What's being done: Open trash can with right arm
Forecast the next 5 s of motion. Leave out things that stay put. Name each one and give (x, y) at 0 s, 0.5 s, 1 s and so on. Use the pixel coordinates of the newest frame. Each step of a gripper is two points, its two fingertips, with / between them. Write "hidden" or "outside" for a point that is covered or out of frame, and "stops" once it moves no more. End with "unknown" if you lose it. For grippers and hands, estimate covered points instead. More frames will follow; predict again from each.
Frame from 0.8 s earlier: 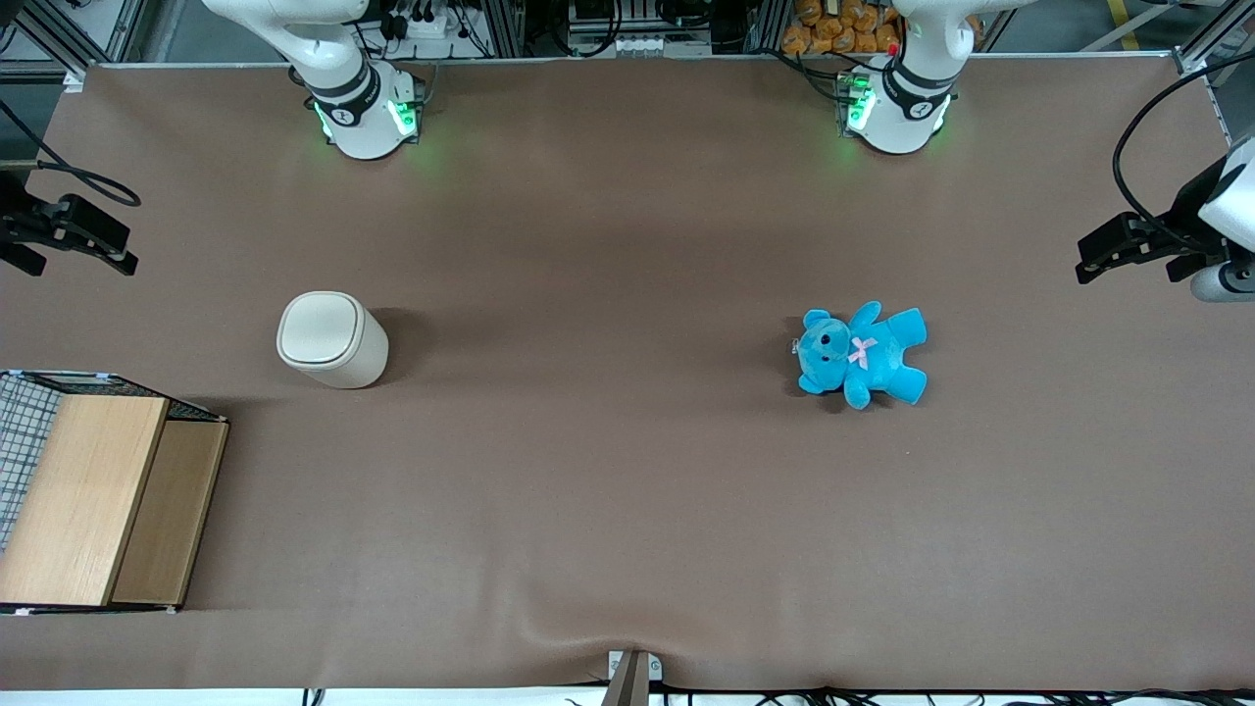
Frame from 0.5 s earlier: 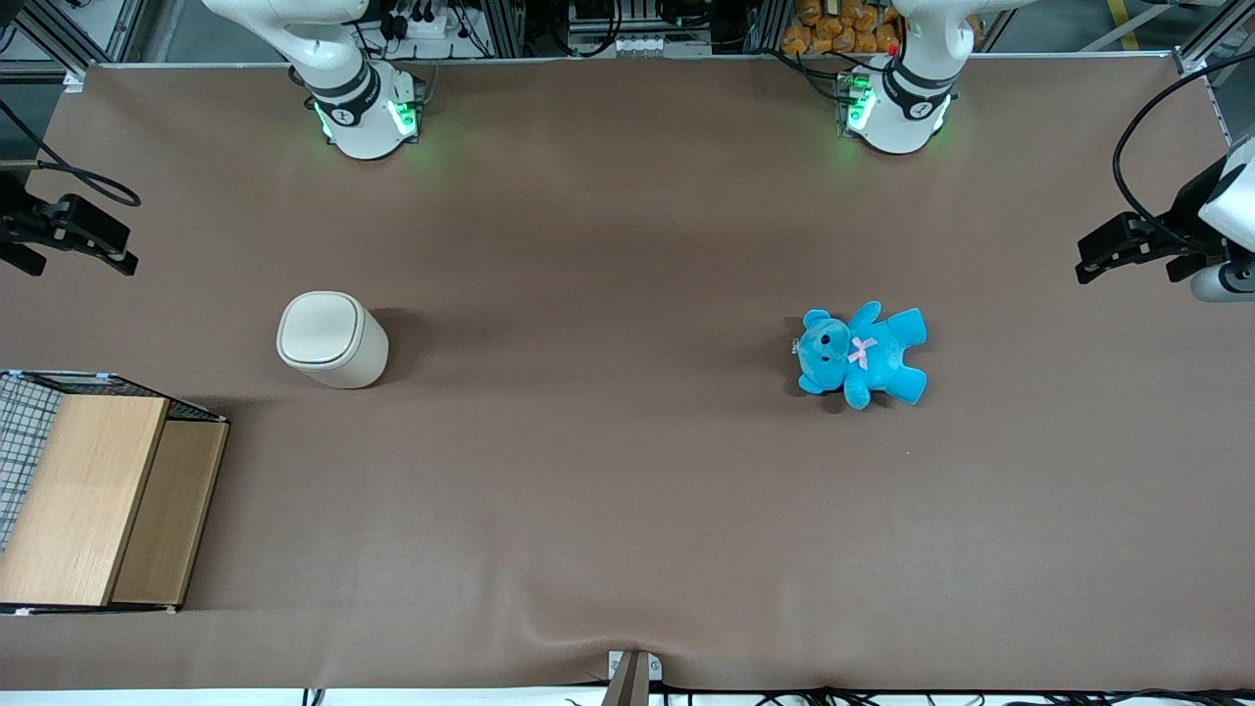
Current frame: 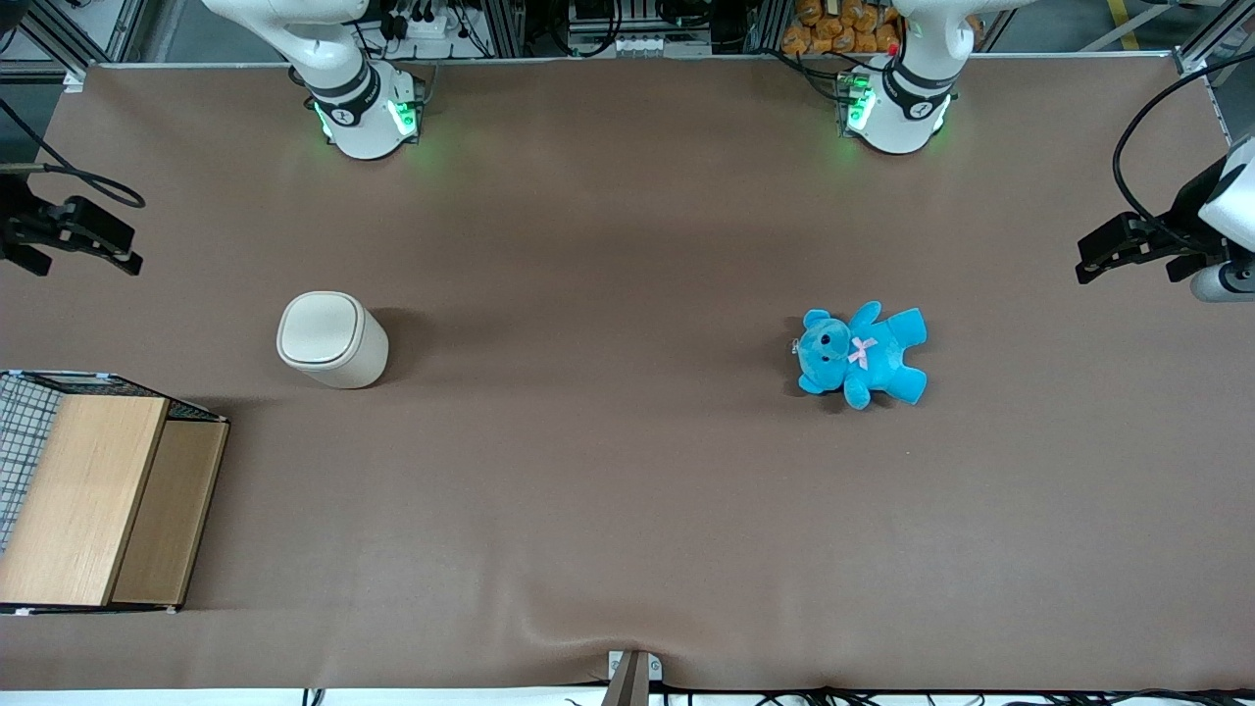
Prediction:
left gripper: (137, 273)/(141, 259) (168, 282)/(170, 269) (200, 291)/(202, 279) (231, 300)/(233, 290) (255, 308)/(257, 298) (274, 314)/(275, 304) (285, 319)/(285, 309) stops

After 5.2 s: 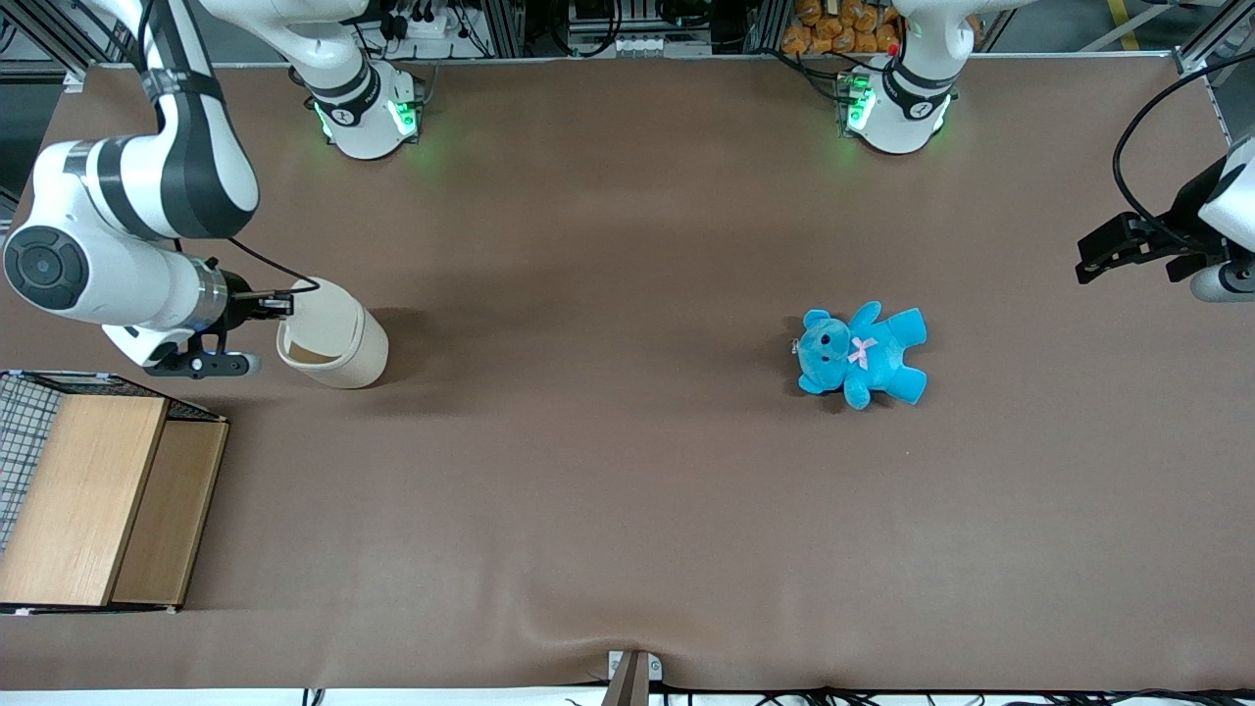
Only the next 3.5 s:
left gripper: (292, 314)/(292, 304) (281, 318)/(281, 306) (254, 322)/(258, 310) (205, 316)/(209, 303) (167, 301)/(171, 287) (141, 276)/(145, 263) stops

